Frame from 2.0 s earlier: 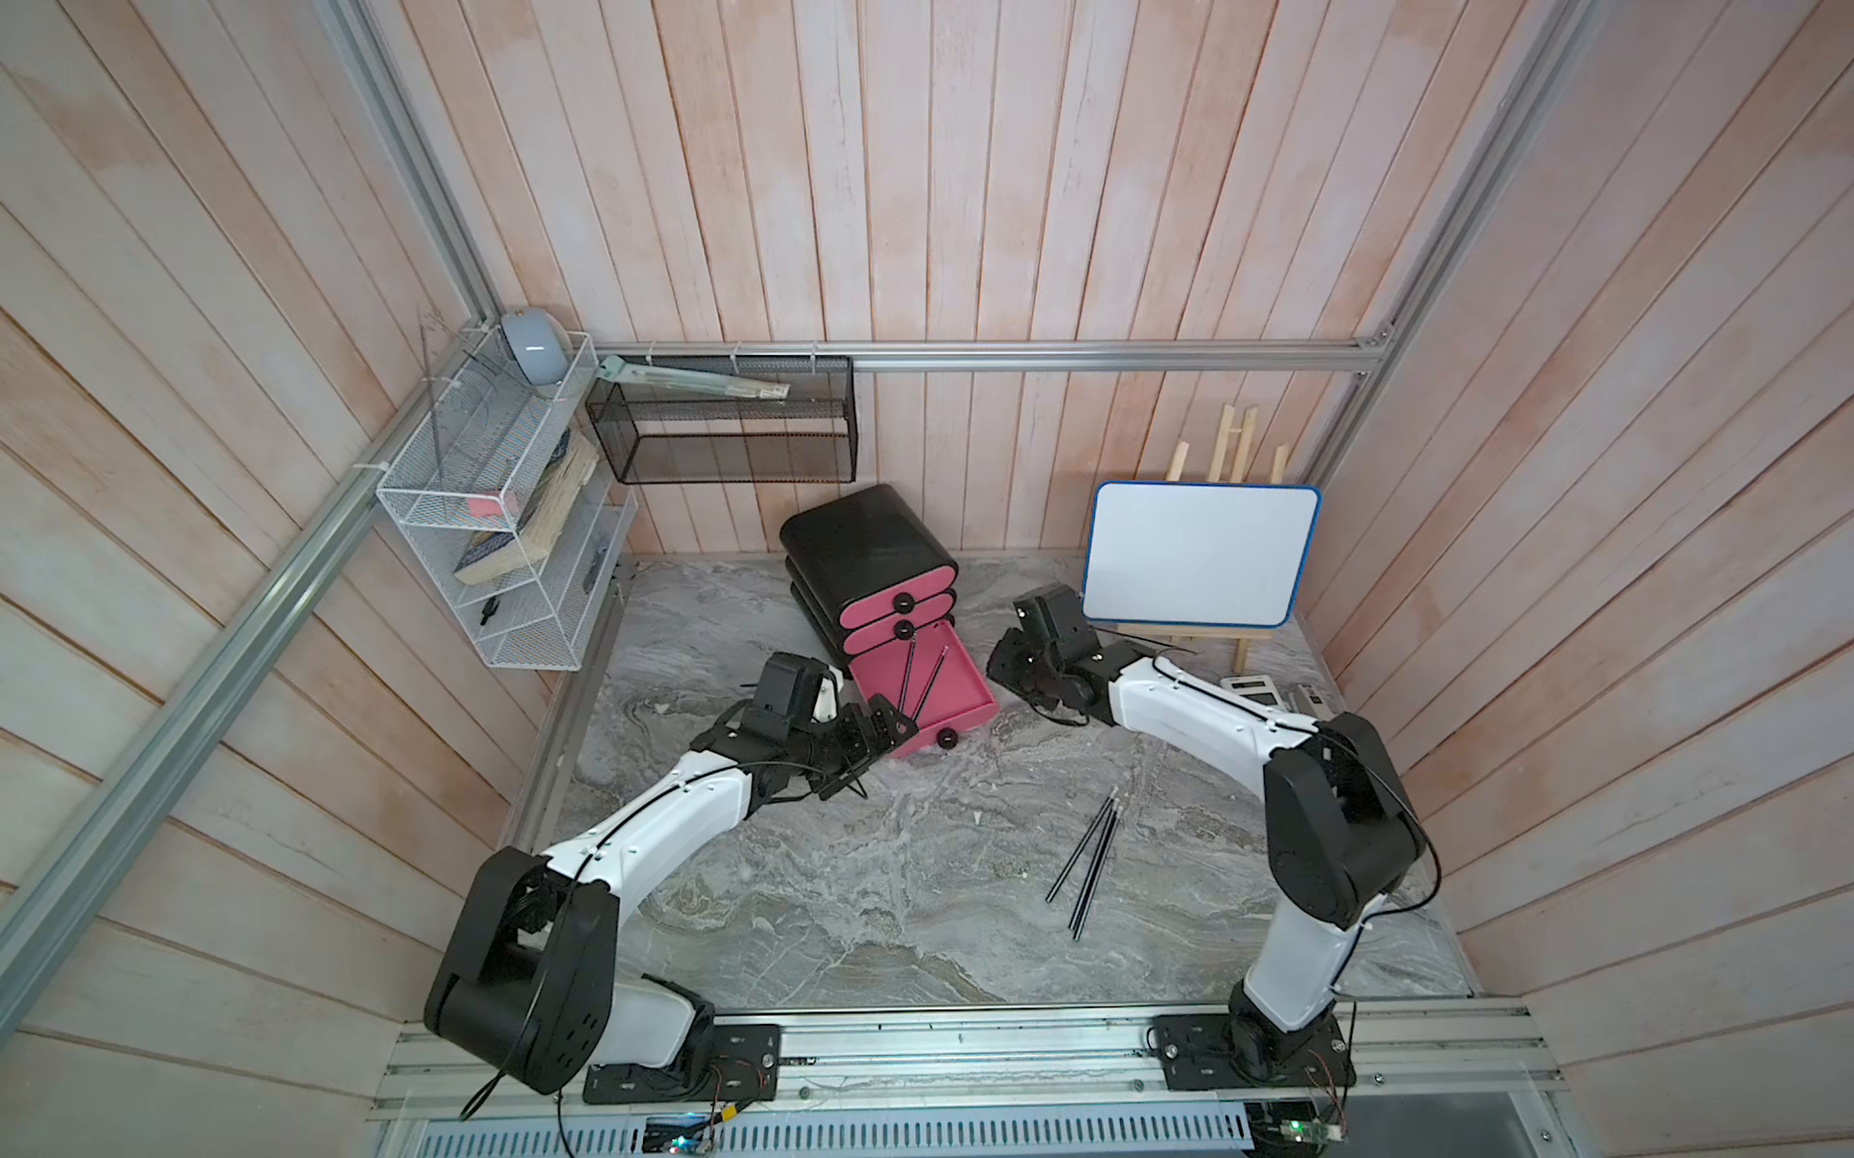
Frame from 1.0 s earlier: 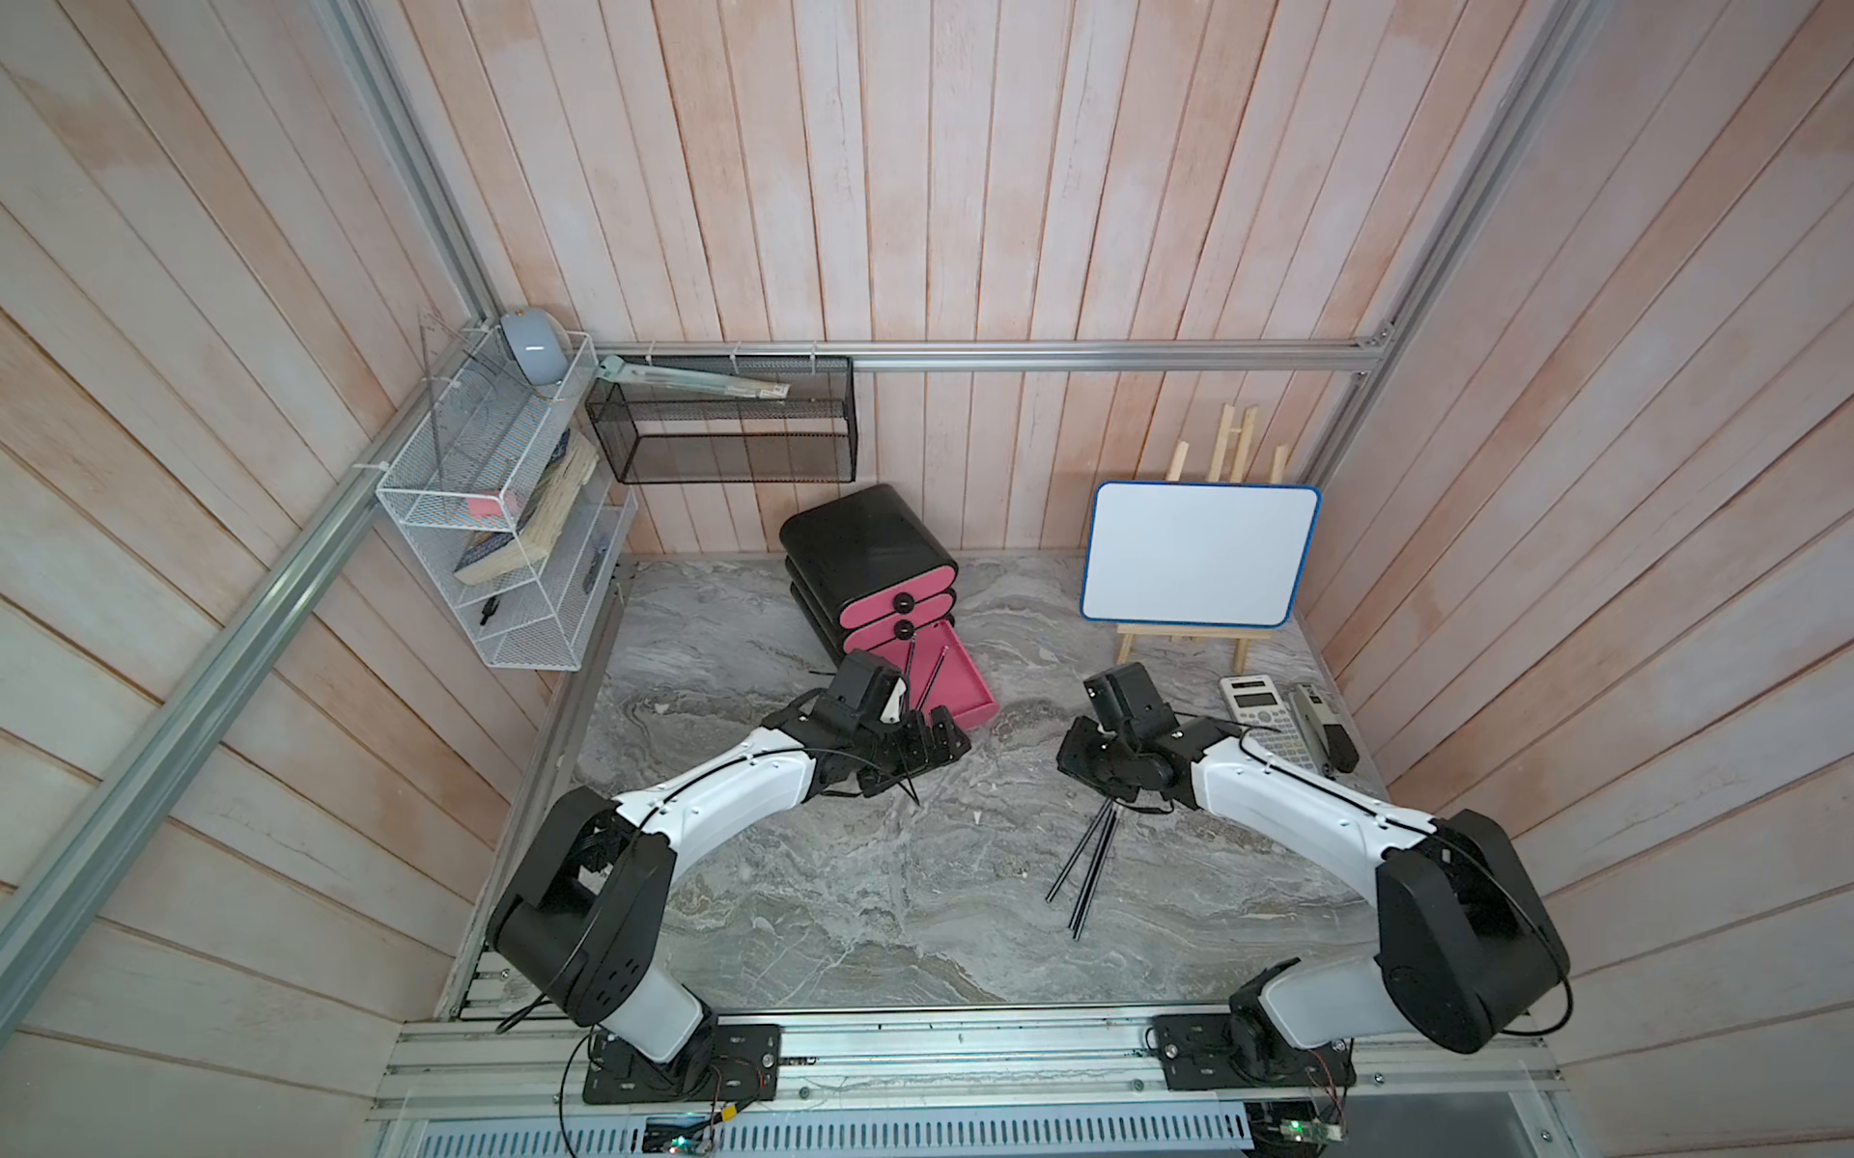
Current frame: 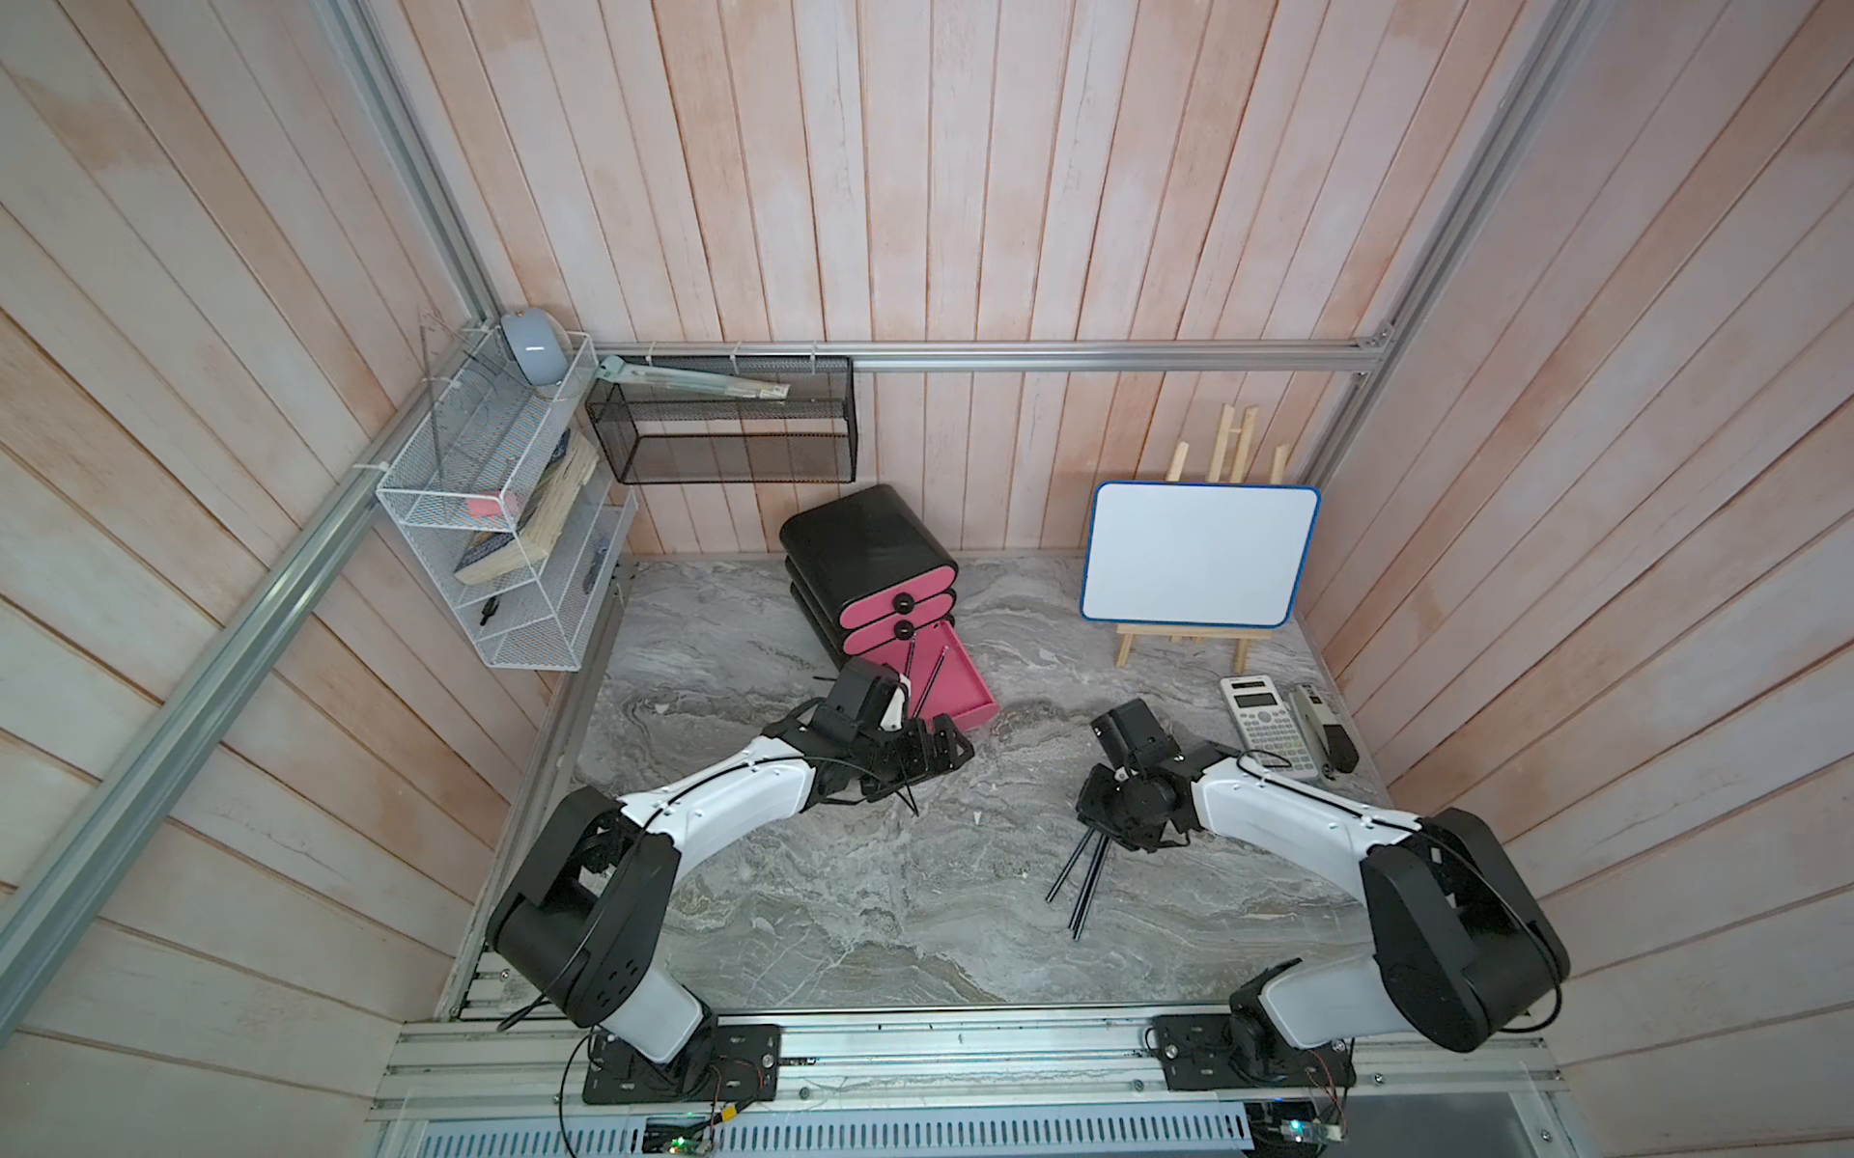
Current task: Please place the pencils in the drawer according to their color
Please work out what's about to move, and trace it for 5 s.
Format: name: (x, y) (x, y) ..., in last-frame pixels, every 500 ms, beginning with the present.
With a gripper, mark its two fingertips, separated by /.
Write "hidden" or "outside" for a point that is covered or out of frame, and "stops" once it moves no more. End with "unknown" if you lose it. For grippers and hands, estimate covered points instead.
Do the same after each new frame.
black pencil: (1078, 848) (1075, 848) (1054, 840) (1041, 835) (1033, 827) (1025, 816) (968, 808) stops
robot's left gripper: (916, 775)/(973, 752) (916, 777)/(973, 754) (916, 777)/(973, 754) (916, 776)/(973, 753) (903, 773)/(959, 746) (880, 772)/(933, 741) (868, 764)/(919, 730) stops
robot's right gripper: (1083, 815)/(1105, 827) (1077, 808)/(1094, 817) (1061, 795)/(1070, 799) (1046, 790)/(1052, 792) (1043, 786)/(1049, 788) (1034, 766)/(1039, 768) (1001, 689)/(1003, 690) (1019, 765)/(1041, 780) stops

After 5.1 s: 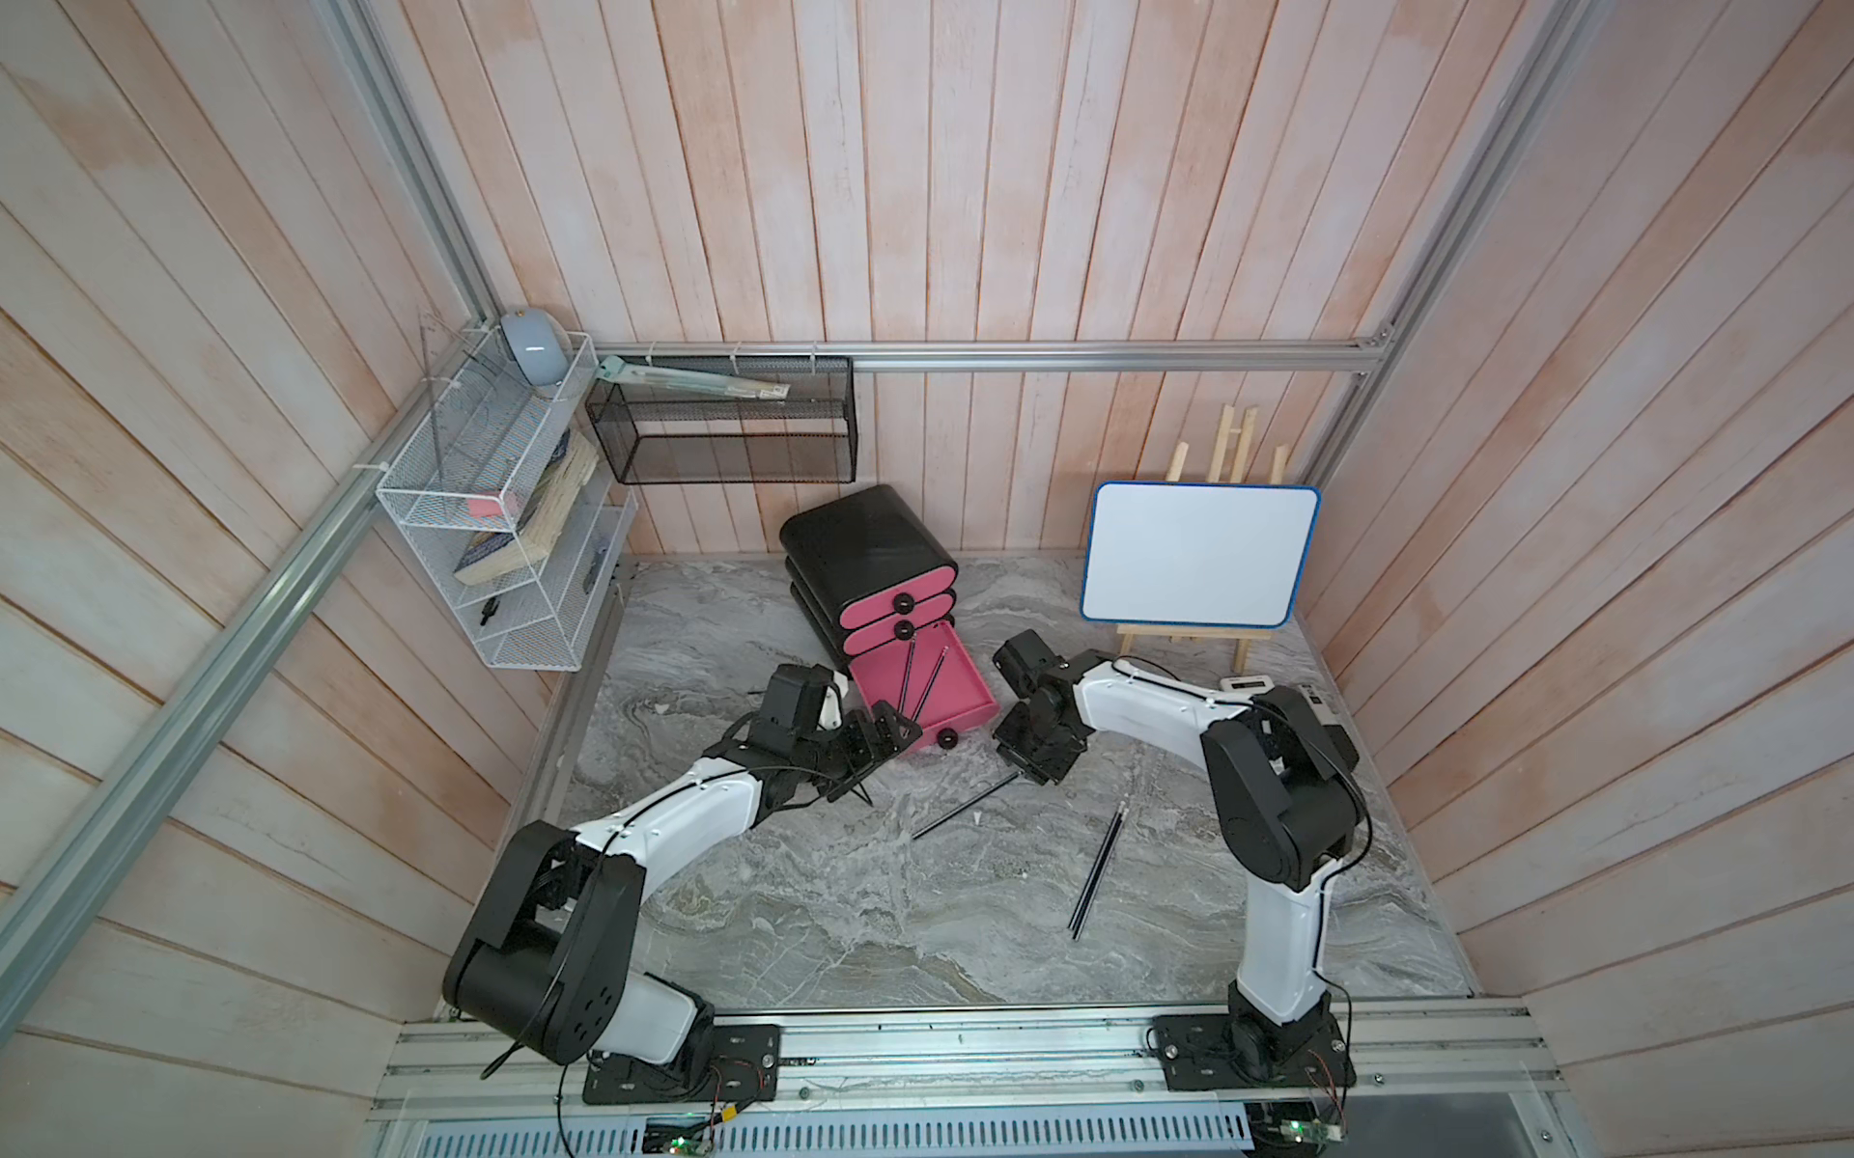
black pencil: (968, 808) (973, 808) (983, 811) (985, 790) (962, 701) (950, 683) (936, 685) stops
robot's left gripper: (873, 766)/(920, 731) (872, 770)/(918, 735) (870, 772)/(917, 736) (867, 776)/(914, 739) (852, 772)/(898, 731) (847, 761)/(892, 719) (849, 758)/(893, 717) (849, 757)/(894, 716) (849, 757)/(895, 716) (882, 766)/(935, 733) (903, 778)/(960, 751)
robot's right gripper: (1010, 764)/(1027, 777) (1014, 771)/(1021, 776) (1015, 771)/(1021, 775) (1021, 741)/(1027, 745) (994, 646)/(999, 650) (994, 617)/(998, 621) (955, 629)/(959, 632) (936, 637)/(952, 646) (962, 641)/(978, 651) (1034, 699)/(1051, 710) (1096, 790)/(1116, 802)

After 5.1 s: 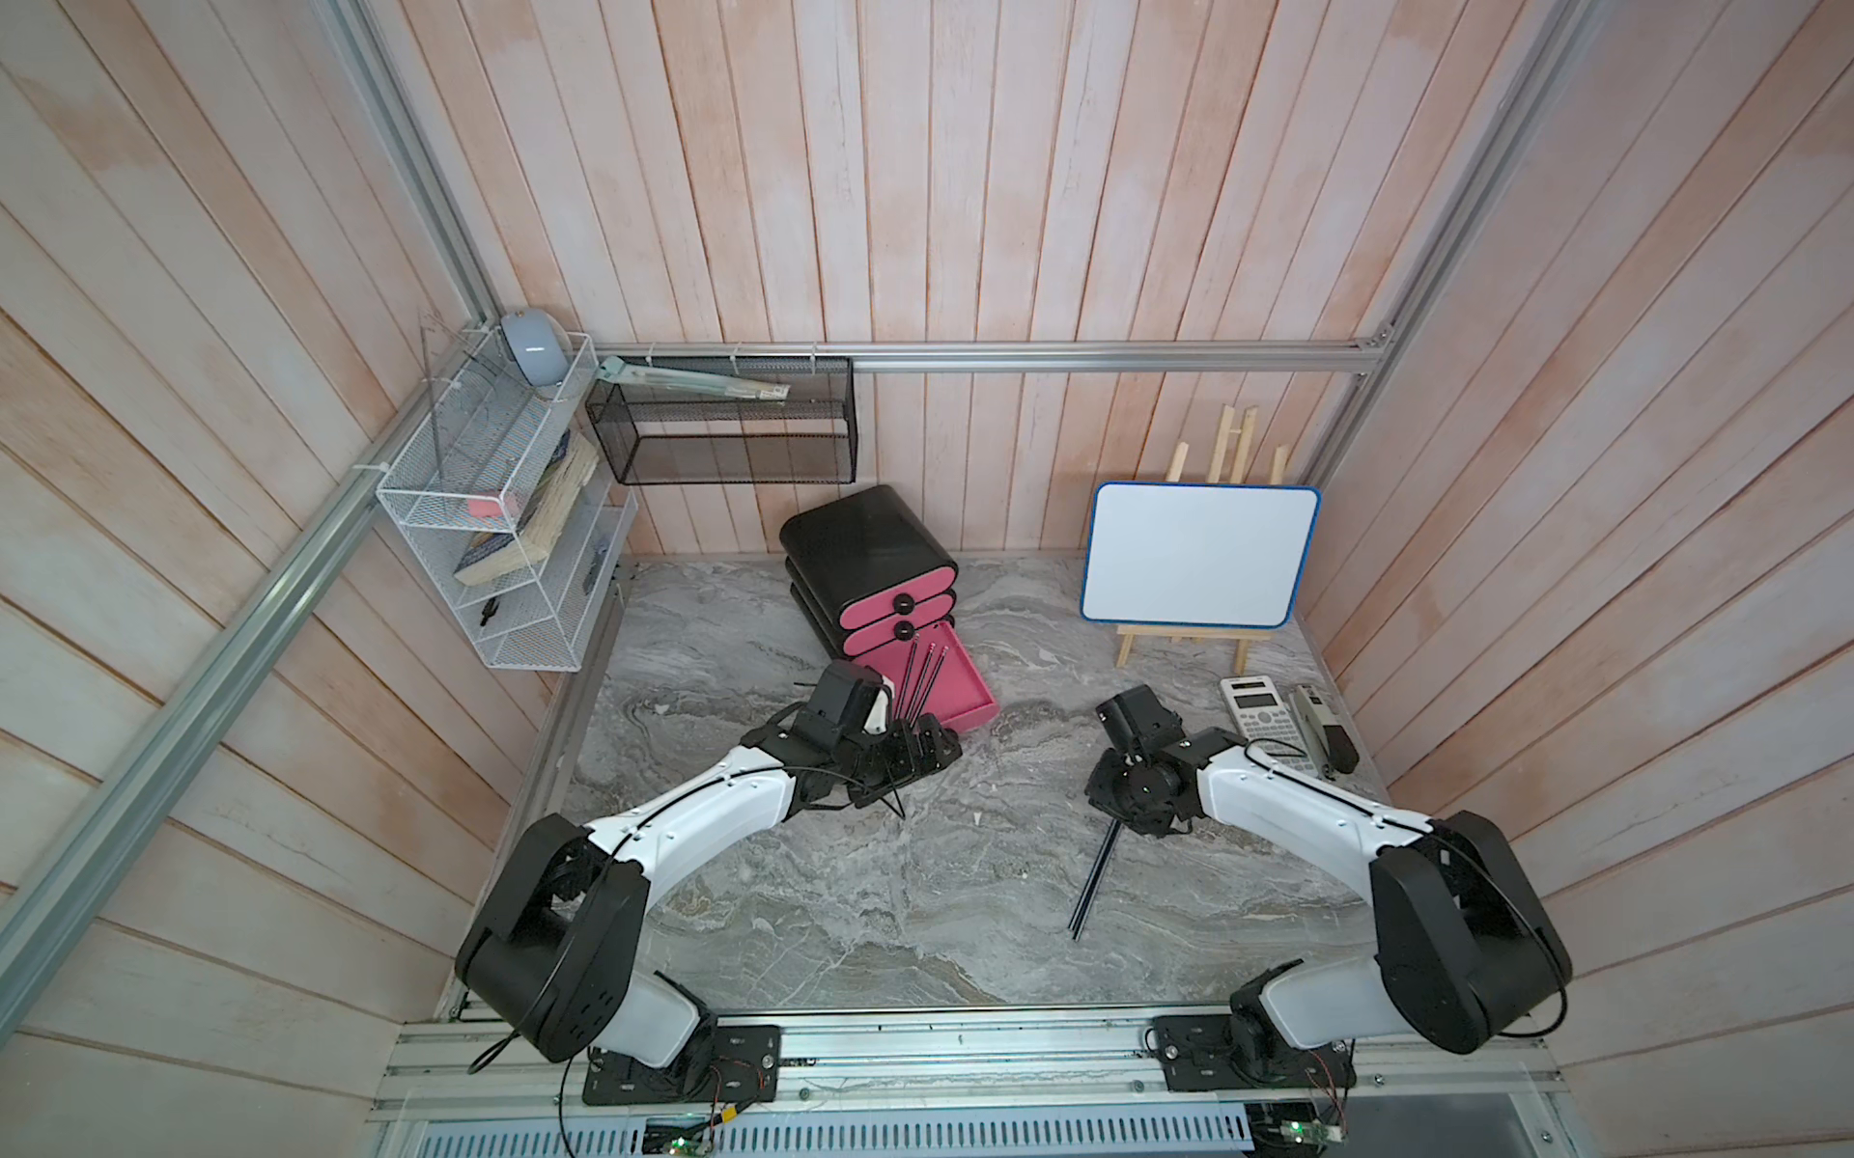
black pencil: (1092, 868) (1092, 868) (1092, 868) (1091, 868) (1089, 868) (1089, 868) (1087, 868) (1086, 868) (1082, 866) (1078, 863) (1031, 845)
robot's right gripper: (1099, 796)/(1119, 809) (1102, 803)/(1122, 816) (1108, 802)/(1127, 814) (1105, 799)/(1123, 810) (1107, 788)/(1126, 799) (1101, 790)/(1120, 802) (1097, 797)/(1116, 808) (1096, 798)/(1114, 808) (1097, 795)/(1109, 801) (1092, 795)/(1097, 797) (1049, 778)/(1053, 781)

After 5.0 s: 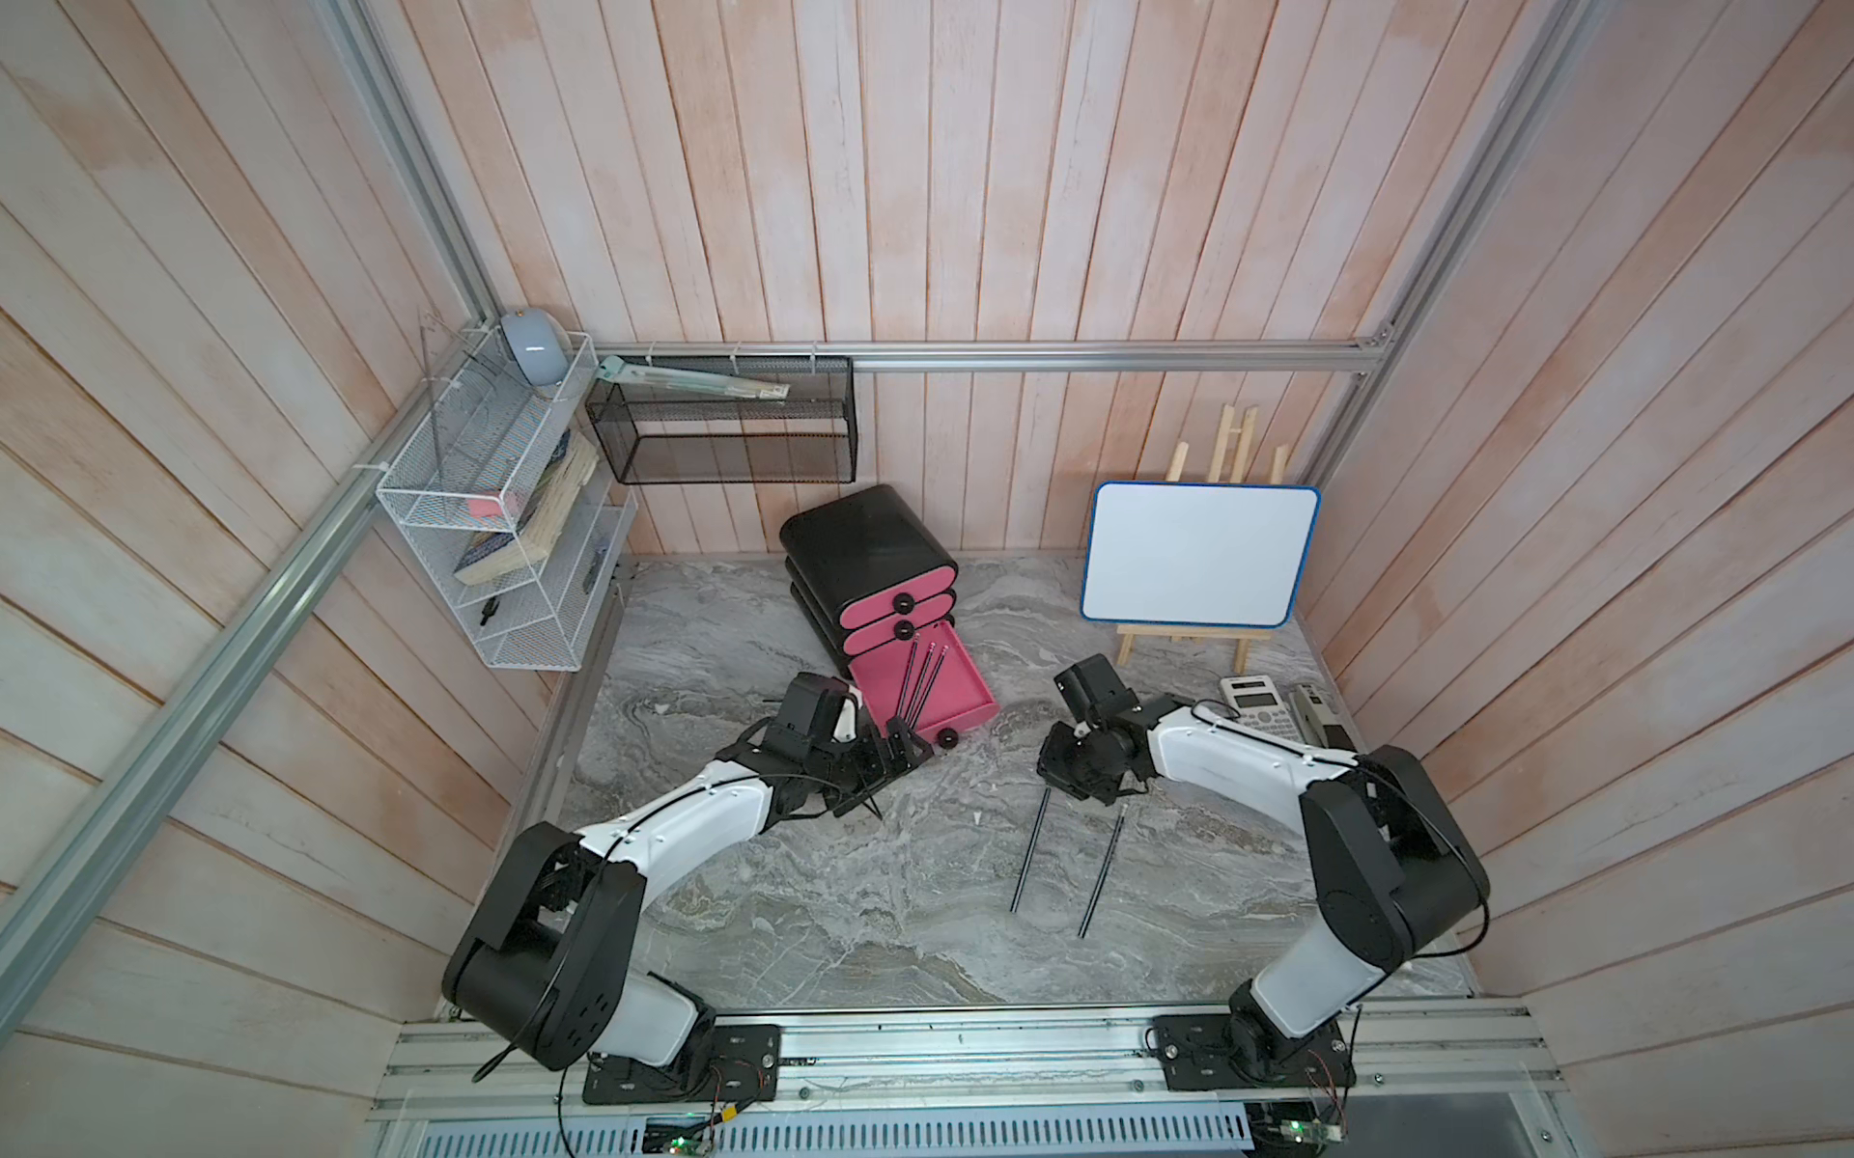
black pencil: (1031, 845) (968, 761) (936, 689) (933, 687) (929, 687) stops
robot's left gripper: (881, 784)/(931, 751) (855, 768)/(903, 731) (850, 761)/(898, 723) (850, 762)/(898, 724) (850, 760)/(898, 722) (851, 757)/(899, 719) (853, 757)/(900, 720) (882, 776)/(936, 747) (900, 790)/(956, 766) (918, 796)/(975, 776) (920, 795)/(978, 776)
robot's right gripper: (1049, 778)/(1053, 781) (992, 699)/(996, 702) (967, 639)/(970, 642) (974, 615)/(977, 618) (952, 637)/(956, 640) (940, 638)/(954, 648) (970, 643)/(985, 652) (1049, 712)/(1064, 723) (1101, 782)/(1119, 794) (1117, 797)/(1137, 808) (1117, 802)/(1133, 811)

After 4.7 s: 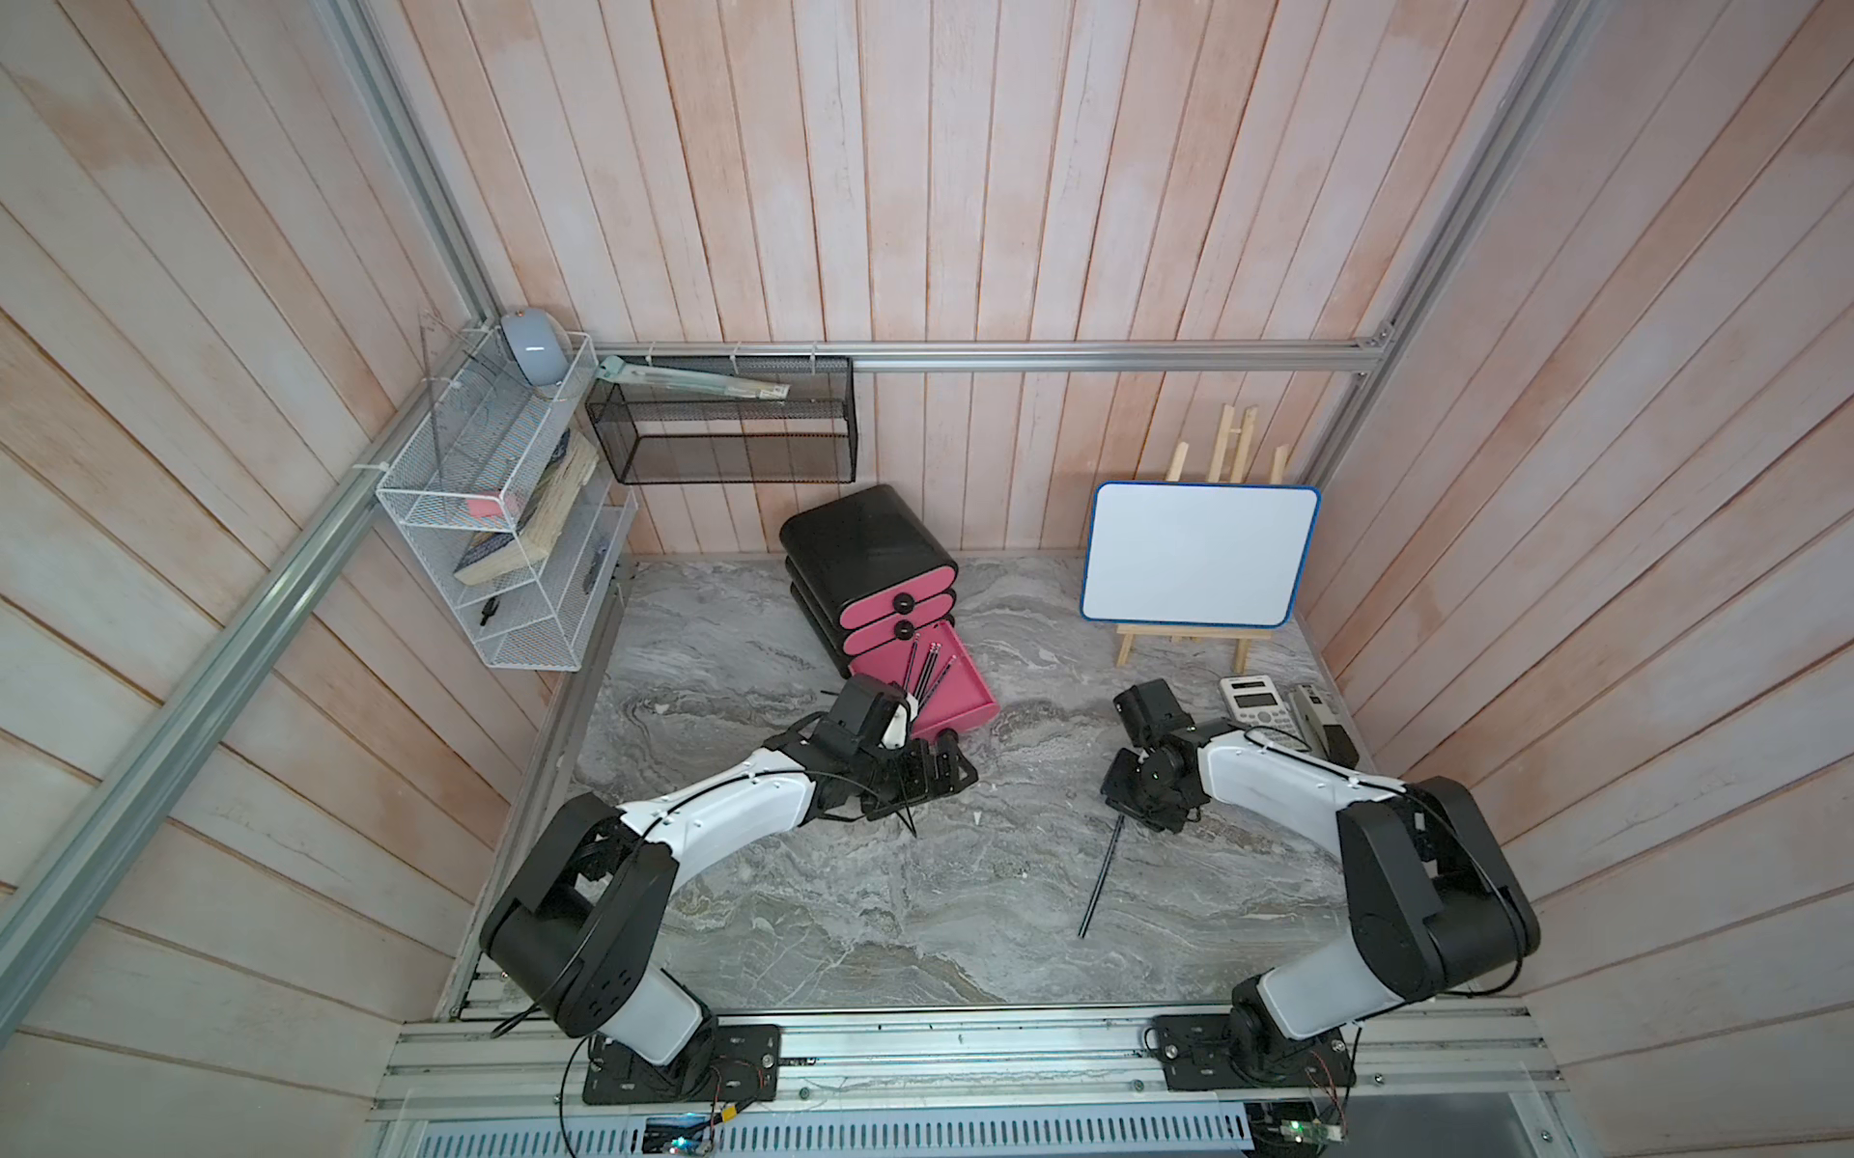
black pencil: (1101, 877) (1101, 877) (1103, 877) (1099, 873) (1059, 831) (1009, 780) (976, 735) (947, 692) (929, 680) stops
robot's left gripper: (919, 796)/(976, 777) (920, 795)/(978, 776) (921, 794)/(978, 775) (920, 794)/(978, 774) (904, 796)/(959, 772) (888, 784)/(939, 754) (867, 764)/(914, 729) (852, 758)/(898, 720) (849, 755)/(893, 717) (848, 757)/(893, 719) (821, 718)/(866, 679)
robot's right gripper: (1117, 802)/(1136, 813) (1117, 802)/(1133, 811) (1112, 805)/(1126, 812) (1111, 808)/(1117, 811) (1092, 804)/(1097, 806) (1029, 722)/(1034, 726) (974, 664)/(978, 668) (964, 616)/(969, 620) (964, 621)/(968, 624) (938, 632)/(949, 639) (958, 652)/(972, 662)

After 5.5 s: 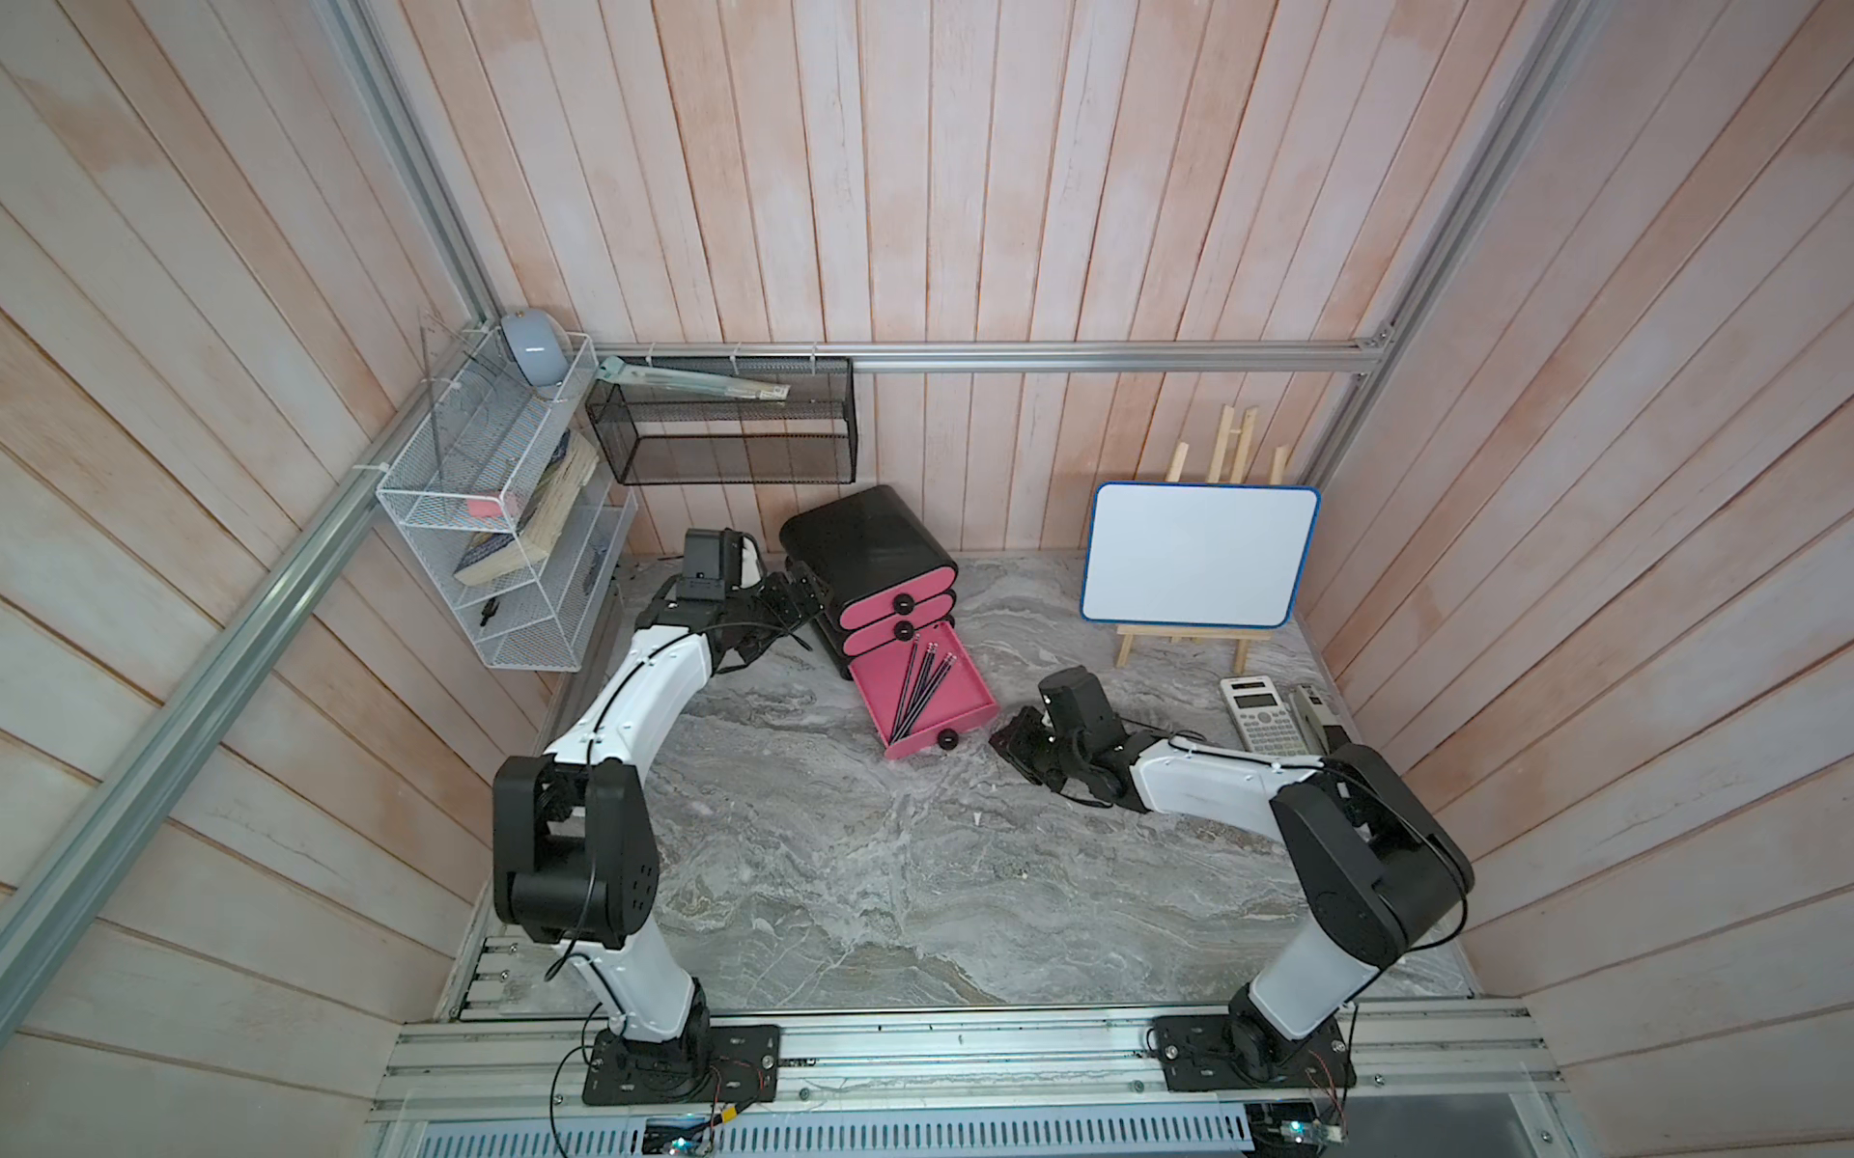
black pencil: (924, 692) (924, 692) (918, 683) (895, 646) hidden hidden hidden hidden hidden hidden hidden
black pencil: (918, 692) (918, 692) (913, 683) (892, 646) hidden hidden hidden hidden hidden hidden hidden
black pencil: (924, 695) (924, 695) (918, 686) (895, 648) hidden hidden hidden hidden hidden hidden hidden
pink drawer with black knob: (924, 689) (924, 689) (919, 680) (899, 642) (889, 625) stops
robot's left gripper: (781, 627)/(831, 590) (784, 603)/(834, 569) (787, 602)/(837, 568) (790, 601)/(839, 568) (793, 600)/(841, 568) (791, 604)/(840, 571) (771, 578)/(825, 547) (780, 590)/(832, 560) (783, 589)/(834, 558) (780, 583)/(832, 552) (703, 589)/(773, 569)
robot's right gripper: (991, 738)/(1002, 748) (983, 746)/(990, 752) (954, 712)/(956, 714) (927, 667)/(928, 669) (910, 640)/(911, 642) (926, 660)/(928, 664) (961, 607)/(965, 614) (944, 651)/(945, 652) (920, 635)/(921, 636) (939, 652)/(944, 658) (1079, 583)/(1121, 608)

